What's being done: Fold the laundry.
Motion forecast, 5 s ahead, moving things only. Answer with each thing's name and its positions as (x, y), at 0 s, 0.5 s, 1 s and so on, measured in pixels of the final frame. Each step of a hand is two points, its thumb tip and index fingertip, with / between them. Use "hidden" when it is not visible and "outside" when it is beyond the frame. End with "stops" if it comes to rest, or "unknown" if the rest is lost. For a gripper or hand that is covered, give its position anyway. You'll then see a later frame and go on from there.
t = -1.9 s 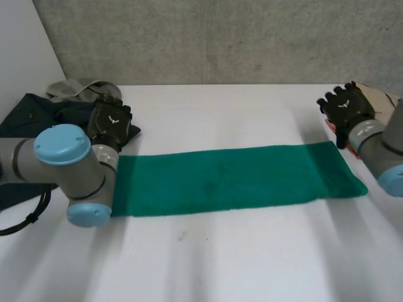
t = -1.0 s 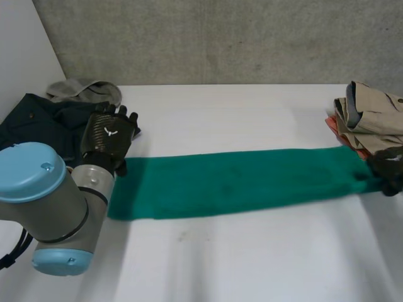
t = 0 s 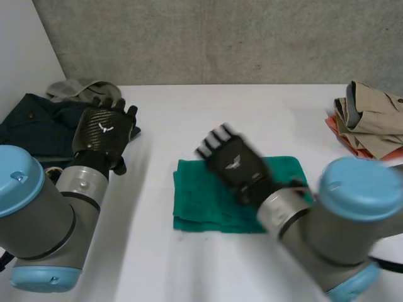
green towel: (241, 195) (229, 191) (219, 192) (215, 200) (214, 201) (213, 200) (212, 198) (212, 198) (208, 189) (211, 172) (211, 170)
left robot hand: (121, 171)/(133, 108) (125, 168)/(139, 102) (150, 173)/(164, 108) (195, 190)/(209, 129) (183, 198)/(193, 135) (189, 179)/(211, 114) (190, 184)/(213, 120) (190, 187)/(213, 123) (190, 186)/(212, 123) (188, 180)/(212, 114) (188, 179)/(212, 111)
right robot hand: (241, 199)/(198, 152) (216, 218)/(180, 179) (214, 221)/(186, 180) (246, 199)/(225, 143) (256, 193)/(230, 137) (240, 237)/(205, 187) (237, 231)/(205, 186) (236, 232)/(203, 185) (231, 216)/(202, 172) (233, 183)/(211, 147) (237, 181)/(214, 148)

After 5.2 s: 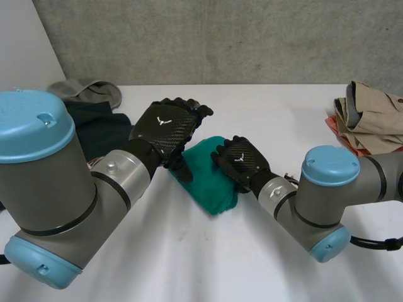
green towel: (211, 174) (215, 168) (297, 132) (378, 96) (384, 101) stops
dark navy shorts: (55, 144) (55, 144) (55, 144) (55, 144) (55, 144) (55, 144) (73, 149) (162, 175) (213, 193) (214, 192) (229, 192)
left robot hand: (188, 179)/(212, 113) (188, 181)/(212, 113) (198, 175)/(224, 104) (209, 169)/(237, 95) (205, 164)/(232, 89) (165, 123)/(182, 49) (76, 145)/(85, 118) (180, 161)/(201, 119) (196, 172)/(220, 116) (157, 188)/(174, 144) (205, 226)/(220, 198)
right robot hand: (239, 190)/(213, 155) (243, 189)/(222, 164) (321, 150)/(310, 123) (399, 111)/(399, 83) outside outside (295, 166)/(265, 103) (316, 171)/(290, 109) (319, 195)/(292, 133) (306, 210)/(280, 162) (281, 174)/(261, 144)

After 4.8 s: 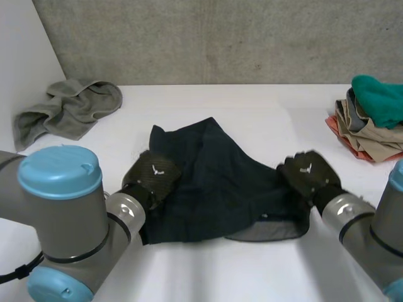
dark navy shorts: (217, 189) (246, 196) (249, 209) (249, 209) (246, 159) (238, 135) (223, 150) (213, 168) (208, 178) stops
left robot hand: (165, 203)/(179, 176) (264, 262)/(282, 230) (171, 164)/(183, 99) (186, 184)/(199, 164) (159, 113)/(173, 89) (144, 68)/(157, 35) (145, 63)/(154, 14) (150, 107)/(160, 51) (160, 235)/(174, 186) (163, 274)/(176, 238) (163, 269)/(176, 240)
right robot hand: (302, 204)/(280, 169) (249, 129)/(233, 108) (314, 136)/(292, 75) (301, 212)/(289, 174) (339, 130)/(324, 101) (345, 80)/(330, 49) (301, 79)/(292, 26) (288, 126)/(272, 70) (297, 189)/(274, 156) (298, 199)/(279, 173) (300, 200)/(281, 172)

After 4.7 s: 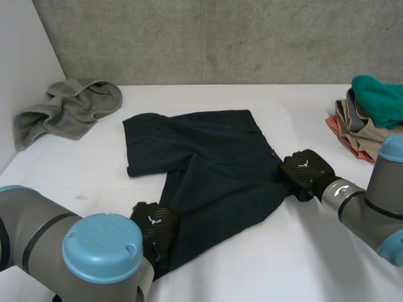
dark navy shorts: (207, 179) (207, 179) (208, 179) (209, 133) (211, 87) (213, 41) (218, 115) (223, 190) (224, 204) stops
left robot hand: (162, 264)/(174, 236) (164, 273)/(177, 242) (166, 281)/(179, 249) (156, 193)/(167, 166) (147, 104)/(154, 84) (137, 16)/(142, 1) (129, 119)/(145, 84) (121, 222)/(147, 168) (140, 241)/(164, 191) (166, 238)/(184, 199) (176, 243)/(191, 211)
right robot hand: (300, 199)/(281, 171) (300, 200)/(281, 172) (300, 201)/(280, 174) (301, 142)/(284, 117) (301, 82)/(288, 60) (301, 22)/(293, 3) (304, 126)/(290, 105) (306, 230)/(288, 206) (306, 250)/(286, 226) (306, 250)/(284, 225) (306, 246)/(284, 219)

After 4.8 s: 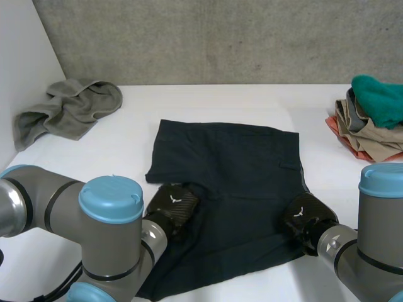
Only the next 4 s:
dark navy shorts: (224, 203) (222, 201) (220, 199) (219, 197) (224, 210) (231, 195) (230, 176) (230, 174) (255, 180)
left robot hand: (181, 237)/(196, 204) (168, 253)/(183, 220) (155, 269)/(170, 236) (142, 284)/(157, 252) (147, 288)/(159, 260) (157, 209)/(165, 181) (167, 137)/(173, 96) (173, 183)/(186, 124) (171, 186)/(184, 120)
right robot hand: (305, 250)/(283, 225) (306, 240)/(285, 211) (306, 229)/(286, 198) (307, 218)/(288, 185) (314, 246)/(295, 216) (308, 203)/(290, 176) (297, 142)/(286, 103) (302, 194)/(289, 154) (339, 181)/(325, 153)

